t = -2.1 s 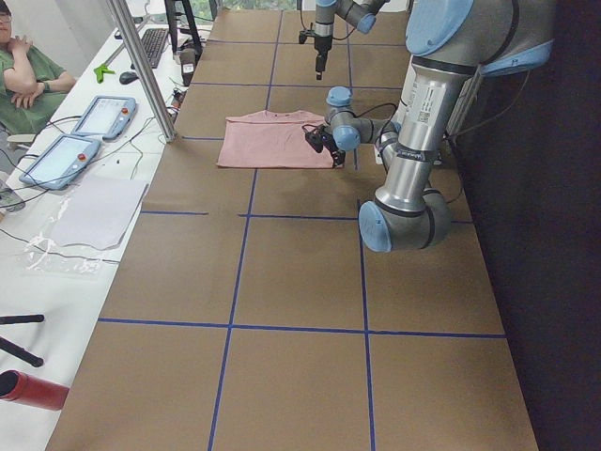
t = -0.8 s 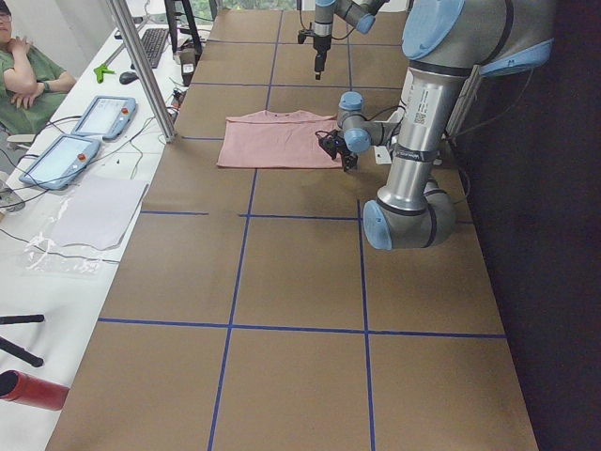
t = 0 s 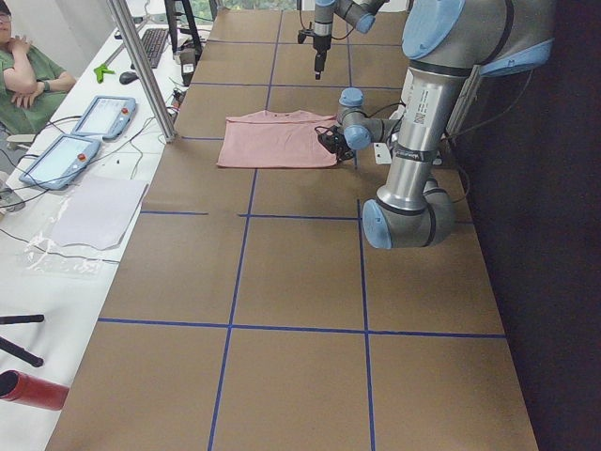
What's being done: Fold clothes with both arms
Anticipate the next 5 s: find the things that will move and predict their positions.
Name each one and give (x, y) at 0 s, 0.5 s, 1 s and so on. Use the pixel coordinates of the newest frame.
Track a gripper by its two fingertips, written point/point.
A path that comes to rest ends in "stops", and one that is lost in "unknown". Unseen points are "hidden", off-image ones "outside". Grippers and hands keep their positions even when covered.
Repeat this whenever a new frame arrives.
robot's right gripper: (317, 80)/(321, 73) (315, 88)/(321, 80) (320, 107)/(327, 98) (326, 118)/(333, 107) (326, 124)/(332, 112) (327, 129)/(333, 118) (326, 127)/(332, 116) (325, 125)/(332, 114) (326, 126)/(332, 116) (328, 125)/(330, 121) (327, 122)/(328, 121)

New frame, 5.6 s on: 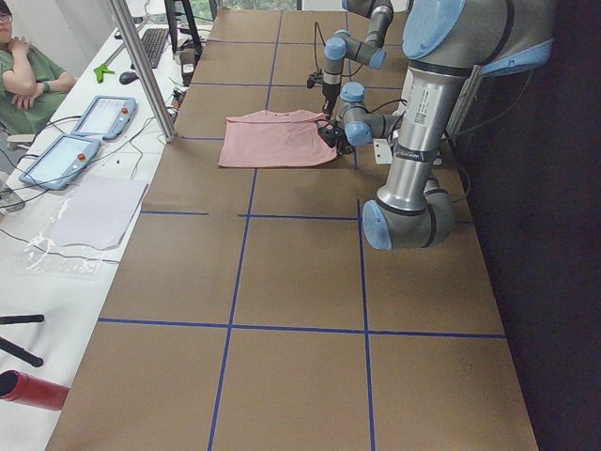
pink shirt: (280, 139) (289, 138) (294, 138) (287, 139) (280, 140) (276, 139) (269, 136) stops
robot's left gripper: (338, 156)/(338, 156) (351, 146)/(350, 146) (355, 143)/(355, 143) (322, 137)/(322, 137) (306, 142)/(305, 141) (268, 147)/(268, 146) (240, 165)/(233, 150) (233, 167)/(226, 148) (214, 182)/(212, 160) (201, 212)/(209, 189) (210, 255)/(227, 230)
robot's right gripper: (328, 120)/(328, 120) (338, 114)/(338, 113) (337, 112)/(338, 112) (310, 104)/(310, 104) (296, 110)/(296, 110) (267, 115)/(268, 114) (236, 111)/(243, 107) (225, 102)/(237, 95) (221, 69)/(229, 60) (244, 31)/(246, 21) (270, 6)/outside

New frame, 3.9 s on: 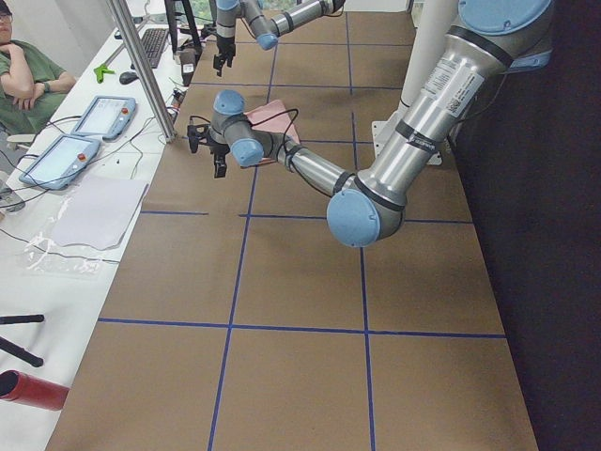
robot's left gripper: (217, 177)/(214, 156) (202, 206)/(208, 183) (206, 245)/(221, 220) (228, 284)/(246, 258) (239, 305)/(256, 278) (248, 322)/(265, 294) (249, 326)/(266, 298) (252, 328)/(265, 298) (257, 325)/(263, 293) stops
robot's right gripper: (220, 77)/(229, 69) (239, 38)/(242, 28) (265, 9)/(264, 1) (277, 6)/outside (282, 9)/(280, 1) (283, 10)/(282, 3) (288, 12)/(288, 5) stops

